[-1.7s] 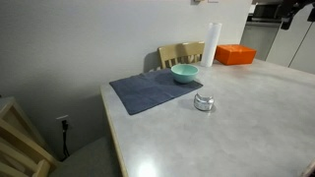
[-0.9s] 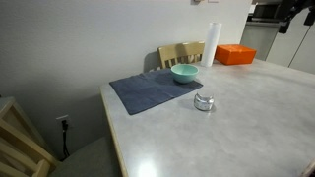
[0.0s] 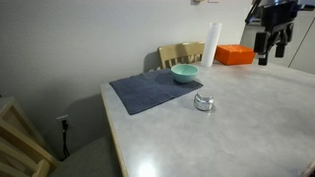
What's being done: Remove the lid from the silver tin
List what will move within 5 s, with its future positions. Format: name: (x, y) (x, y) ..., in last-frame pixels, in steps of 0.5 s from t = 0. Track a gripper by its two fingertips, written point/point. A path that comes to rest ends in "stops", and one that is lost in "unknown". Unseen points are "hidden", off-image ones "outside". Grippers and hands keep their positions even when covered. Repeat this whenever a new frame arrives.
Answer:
gripper: (278, 56)/(263, 64) (267, 59)/(258, 66) (254, 66)/(247, 73) (238, 77)/(235, 83) (225, 83)/(224, 91) (212, 87)/(213, 98) (204, 88)/(206, 99) (203, 87)/(204, 98) (201, 89)/(202, 100) (199, 89)/(199, 99) (203, 89)/(201, 100)

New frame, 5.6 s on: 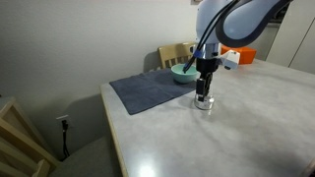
round silver lid: (205, 95) (206, 94) (208, 90) (210, 85) (225, 74) (235, 72) (232, 82) (228, 84) (224, 86) (221, 88) (221, 91)
gripper: (206, 92)/(201, 101) (206, 93)/(202, 100) (206, 92)/(202, 99) (209, 82)/(203, 90) (224, 68)/(217, 75) (236, 68)/(229, 74) (231, 81)/(225, 87) (222, 85)/(217, 91) (222, 82)/(216, 88) (221, 87)/(216, 93) (221, 90)/(215, 95)

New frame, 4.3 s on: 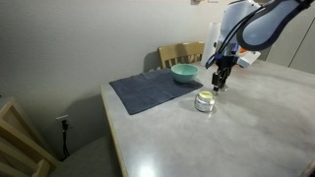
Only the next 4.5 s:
gripper: (222, 85)/(216, 91) (221, 89)/(215, 95) (221, 90)/(216, 95) (221, 89)/(216, 94) (222, 89)/(216, 94) (222, 90)/(216, 95) (223, 90)/(216, 95) (224, 89)/(216, 95) (221, 89)/(213, 95) (214, 84)/(206, 90)

